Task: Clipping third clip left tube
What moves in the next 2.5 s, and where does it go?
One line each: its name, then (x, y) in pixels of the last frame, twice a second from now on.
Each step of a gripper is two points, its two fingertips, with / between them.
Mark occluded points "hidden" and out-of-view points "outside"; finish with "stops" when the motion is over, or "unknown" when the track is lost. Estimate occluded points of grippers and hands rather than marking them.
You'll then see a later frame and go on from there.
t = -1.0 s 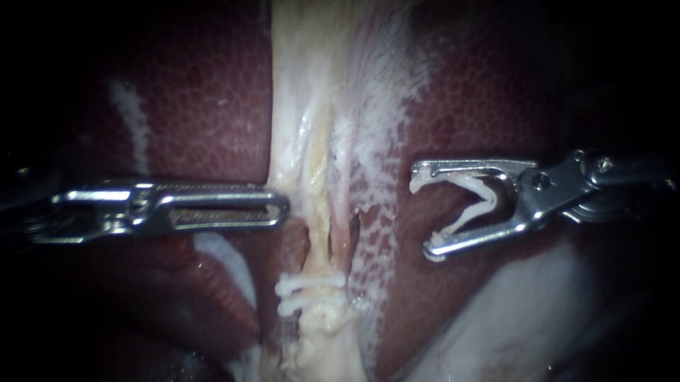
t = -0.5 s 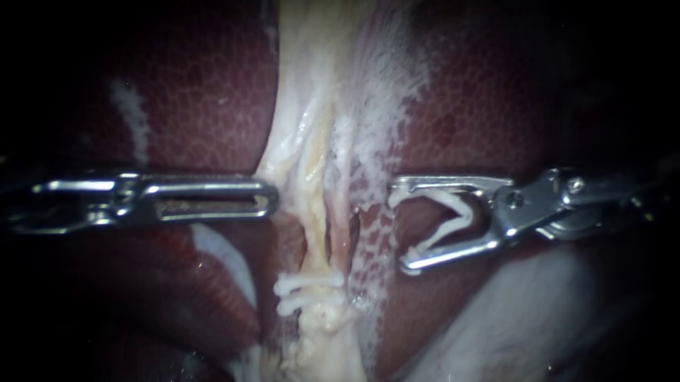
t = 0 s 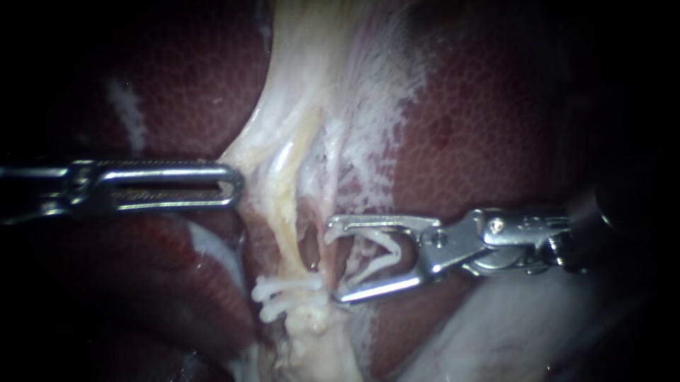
white surgical clip: (365, 254) (340, 263) (314, 273) (292, 277) (284, 255) (276, 234)
right gripper: (328, 222)/(337, 298) (301, 233)/(312, 310) (273, 245)/(287, 322) (250, 251)/(264, 325) (245, 236)/(252, 291) (240, 221)/(239, 258)

